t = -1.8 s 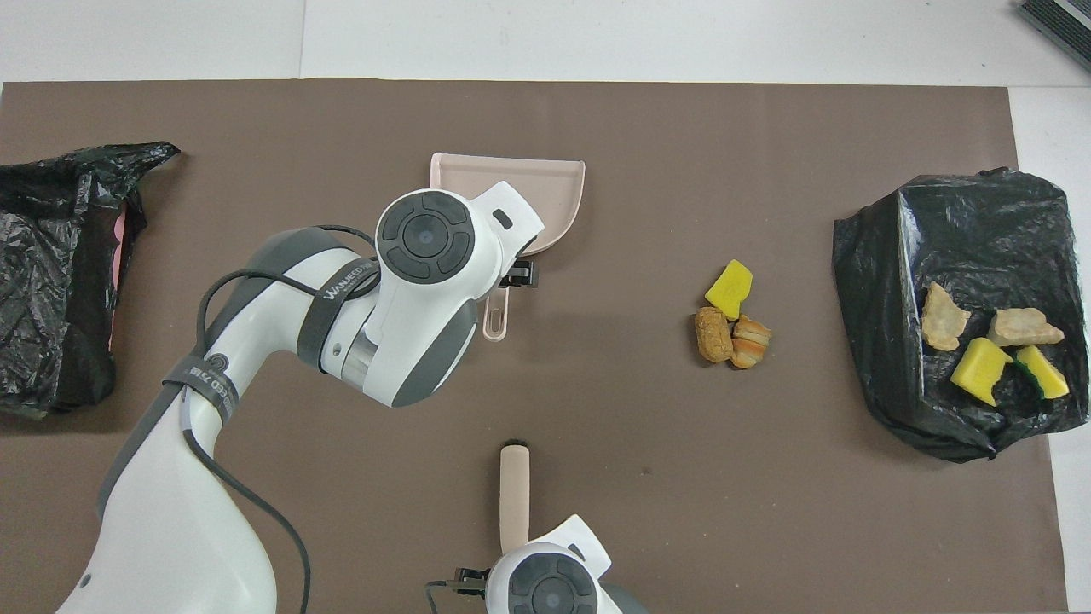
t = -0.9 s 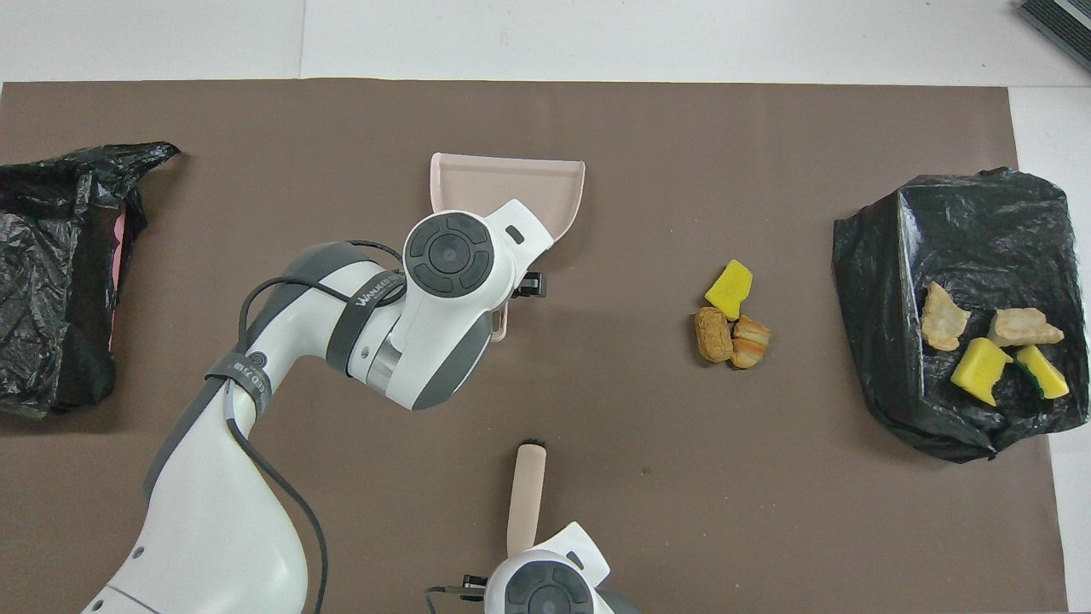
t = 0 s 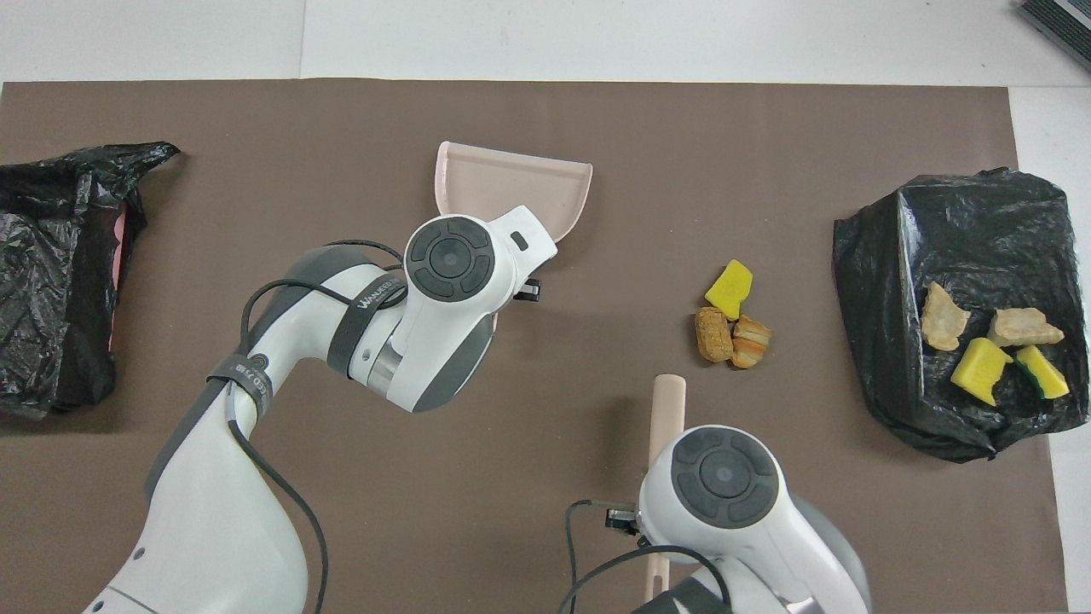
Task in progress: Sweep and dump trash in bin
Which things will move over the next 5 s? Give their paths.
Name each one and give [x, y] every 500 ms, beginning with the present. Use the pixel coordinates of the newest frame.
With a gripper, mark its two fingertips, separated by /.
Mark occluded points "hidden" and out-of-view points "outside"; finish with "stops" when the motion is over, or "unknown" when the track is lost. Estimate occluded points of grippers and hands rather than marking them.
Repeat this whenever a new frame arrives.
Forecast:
pale pink dustpan: [510, 217] [516, 248] [526, 296] [523, 314] [526, 326] [521, 331] [515, 333] [490, 322] [422, 302] [287, 263] [131, 223]
beige hand brush: [663, 479] [798, 408] [815, 375] [755, 382] [669, 396] [605, 401] [615, 400] [616, 442] [586, 496] [570, 525] [575, 531]
yellow sponge piece: [730, 288] [730, 288] [730, 288] [707, 290] [630, 306] [581, 315] [564, 320] [541, 312] [475, 293] [346, 253] [183, 209]
brown nugget: [713, 334] [713, 334] [713, 334] [692, 340] [616, 356] [536, 346] [498, 336] [471, 323] [401, 304] [267, 272] [105, 244]
tan striped bread piece: [750, 343] [750, 343] [750, 343] [722, 351] [647, 365] [577, 370] [544, 374] [517, 365] [450, 347] [322, 313] [161, 276]
robot's left gripper: [503, 285]/[483, 282] [468, 308]/[451, 295] [452, 333]/[443, 313] [446, 346]/[439, 326] [453, 359]/[447, 338] [450, 364]/[444, 344] [441, 359]/[438, 338] [419, 342]/[418, 321] [336, 317]/[334, 295] [188, 293]/[184, 269] [6, 275]/outside
robot's right gripper: [663, 536]/[643, 533] [809, 451]/[789, 451] [836, 411]/[817, 414] [772, 416]/[754, 418] [673, 436]/[656, 437] [600, 448]/[583, 447] [600, 453]/[582, 452] [646, 488]/[625, 486] [597, 568]/[576, 567] [568, 596]/[549, 597] [585, 601]/[566, 602]

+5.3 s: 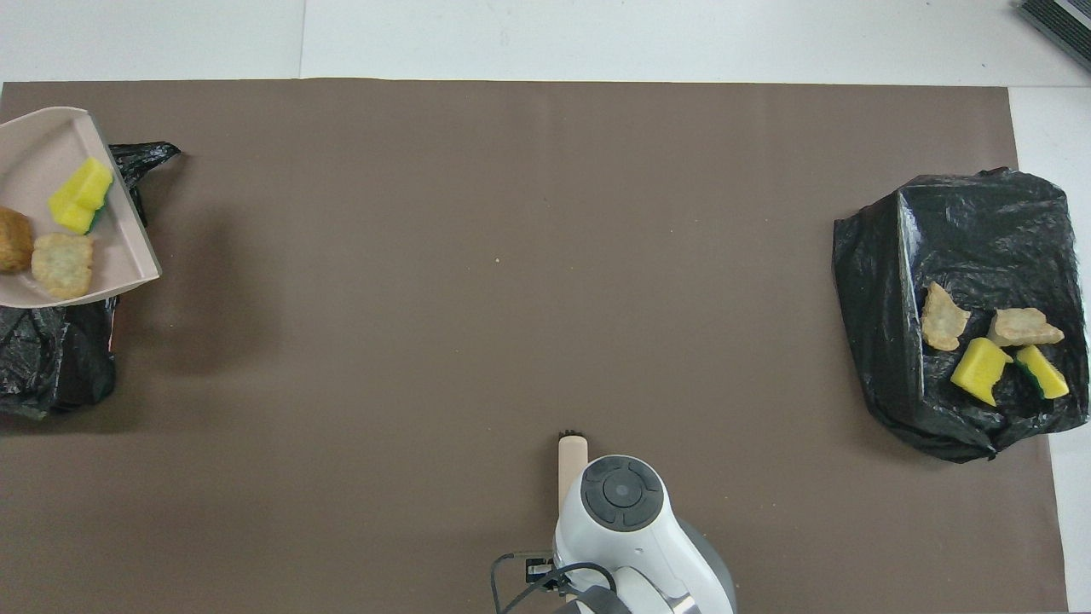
pale pink dustpan: [44, 210] [9, 227] hidden hidden hidden hidden [84, 229] [245, 214] [402, 205] [501, 202] [539, 204]
yellow sponge piece: [82, 194] [6, 227] [1, 266] [5, 285] [3, 292] [3, 292] [3, 292] hidden hidden [3, 292] [3, 292]
tan striped bread piece: [63, 264] [0, 281] hidden hidden [5, 356] stops
robot's left gripper: outside outside outside outside outside outside outside [149, 270]/[137, 248] [343, 290]/[324, 275] [480, 279]/[457, 272] [521, 275]/[498, 271]
robot's right gripper: [582, 588]/[563, 588] [583, 581]/[565, 581] [593, 580]/[557, 581] [601, 558]/[536, 561] [648, 444]/[583, 433] [759, 348]/[693, 324] [859, 297]/[783, 275] [954, 296]/[861, 273] outside/[1011, 293] outside/[1050, 335] outside/[1052, 339]

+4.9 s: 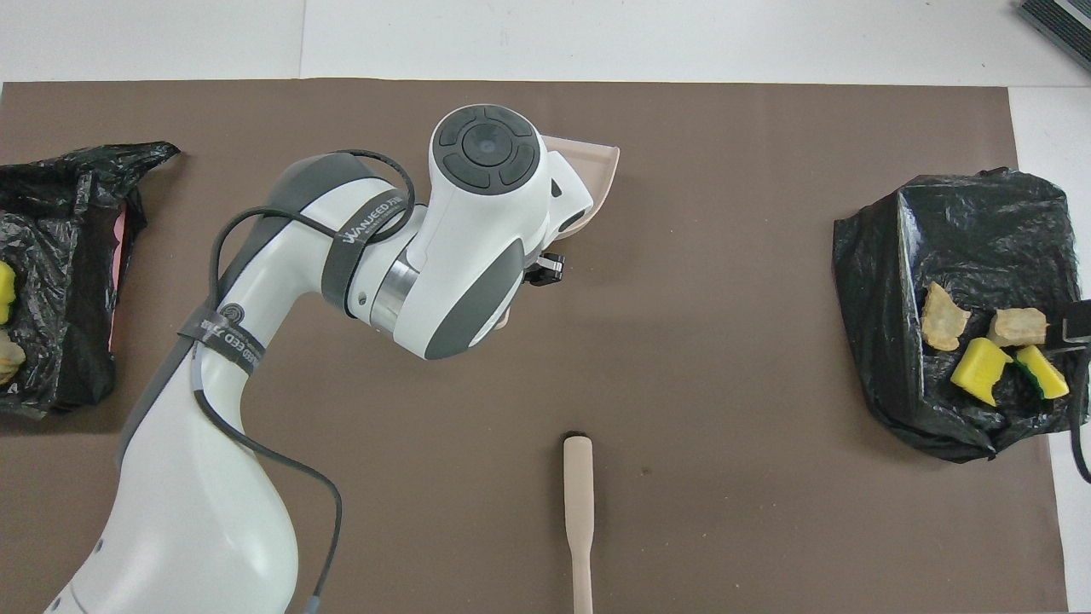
pale pink dustpan: [534, 201] [555, 215] [564, 226] stops
robot's left gripper: [515, 276]/[492, 272] [559, 286]/[538, 284] [571, 293]/[550, 292] [582, 289]/[541, 288] [501, 241]/[429, 245] [314, 252]/[225, 247] [193, 303]/[88, 296] [153, 303]/[46, 297] [129, 302]/[22, 300] [78, 301]/outside [84, 307]/outside
robot's right gripper: outside/[1053, 338] outside/[1041, 340] outside/[1026, 336] outside/[1017, 335] outside/[1016, 335] outside/[1012, 339] outside/[1012, 346] outside/[1011, 347] stops

